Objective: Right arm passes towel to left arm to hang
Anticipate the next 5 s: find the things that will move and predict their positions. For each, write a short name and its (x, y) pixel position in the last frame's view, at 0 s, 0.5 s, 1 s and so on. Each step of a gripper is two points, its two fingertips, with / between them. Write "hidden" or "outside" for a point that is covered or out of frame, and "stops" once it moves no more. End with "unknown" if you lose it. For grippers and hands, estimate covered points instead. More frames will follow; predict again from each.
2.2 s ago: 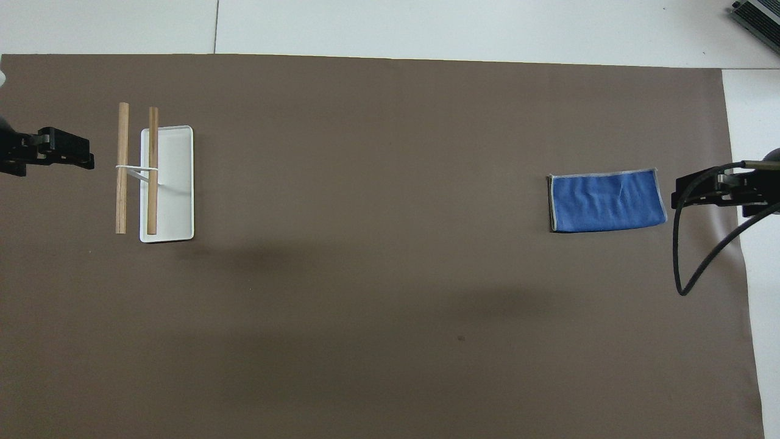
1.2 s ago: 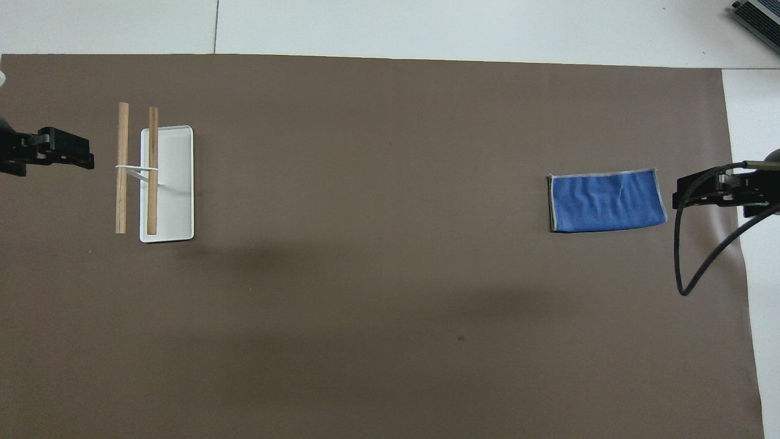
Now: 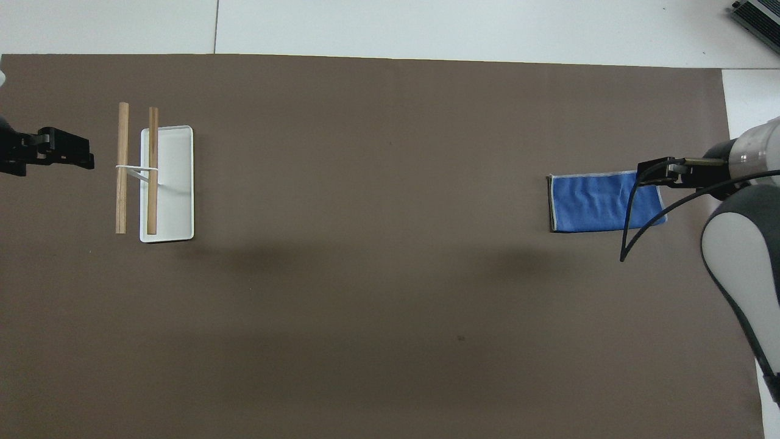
blue towel: (607, 201) (607, 201) (607, 201) (607, 201) (607, 201) (607, 201) (603, 196) (578, 180) (543, 164) (507, 154) (444, 154)
robot's left gripper: (87, 161)/(23, 168) (87, 161)/(23, 168) (87, 161)/(23, 168) (87, 161)/(23, 168) (87, 161)/(23, 168) (93, 162)/(28, 166) (95, 162)/(31, 166) (93, 162)/(29, 165) (119, 152)/(63, 164) (179, 125)/(144, 162) (234, 107)/(220, 161)
robot's right gripper: (695, 187)/(638, 180) (654, 182)/(605, 176) (639, 188)/(594, 185) (630, 192)/(588, 191) (626, 200)/(585, 199) (615, 199)/(591, 199) (603, 196)/(598, 196) (590, 179)/(588, 179) (549, 158)/(546, 157) (502, 150)/(499, 149) (447, 155)/(444, 154)

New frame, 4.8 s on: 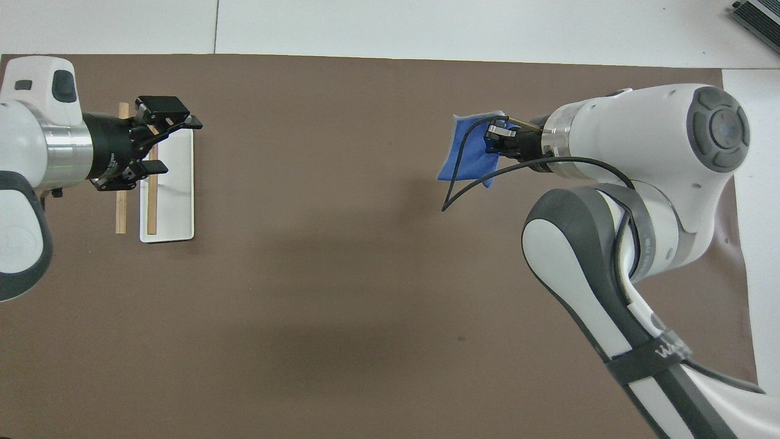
blue towel: (472, 150) (383, 162) (355, 169) (355, 170) (356, 172) (357, 172) (360, 172) (367, 174) (372, 177) (359, 178) (263, 192)
robot's left gripper: (221, 110)/(201, 160) (268, 107)/(266, 163) (310, 121)/(316, 179) (317, 135)/(319, 192) (323, 152)/(320, 210) (334, 162)/(329, 221) (342, 168)/(337, 224) (351, 185)/(348, 215) (350, 199)/(350, 200) (337, 191)/(337, 192) (261, 159)/(261, 160)
robot's right gripper: (465, 151)/(463, 150) (409, 164)/(406, 162) (380, 171)/(377, 169) (380, 171)/(378, 169) (381, 174)/(378, 172) (382, 173)/(379, 171) (385, 174)/(383, 172) (386, 174)/(384, 171) (387, 176)/(384, 174) (392, 178)/(385, 173) (464, 193)/(426, 166)

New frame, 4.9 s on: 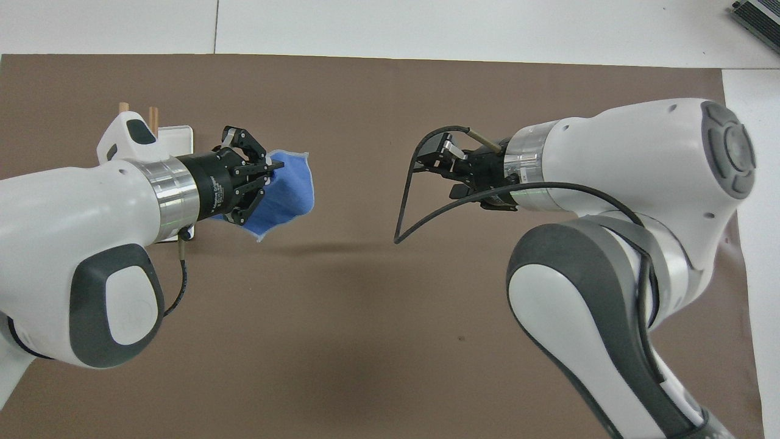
blue towel: (275, 193) (193, 186) (148, 179) (133, 171) (132, 164) (140, 165) (146, 169) stops
robot's left gripper: (278, 163)/(278, 164) (158, 153)/(158, 154) (88, 158)/(89, 159) (60, 141)/(60, 142) (69, 150)/(69, 151) (90, 176)/(91, 177) (100, 190)/(100, 191) (102, 189)/(103, 197) (97, 173)/(98, 214) (81, 174)/(69, 211) (43, 169)/(7, 203)
robot's right gripper: (447, 189)/(416, 166) (526, 203)/(477, 180) (537, 201)/(485, 182) (594, 205)/(539, 190) (672, 207)/(608, 196) (715, 216)/(644, 204) (721, 218)/(651, 206) (737, 221)/(667, 213) (728, 222)/(659, 214) stops

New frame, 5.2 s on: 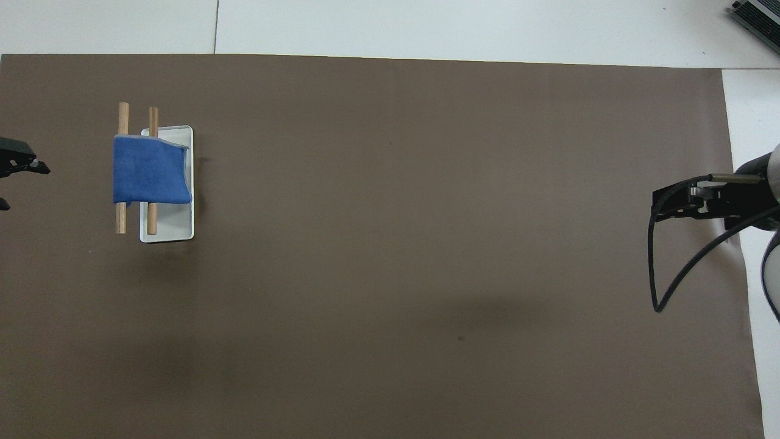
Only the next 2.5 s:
robot's left gripper: (38, 162)/outside (46, 165)/outside (58, 185)/outside (59, 166)/outside (57, 147)/outside (65, 134)/outside

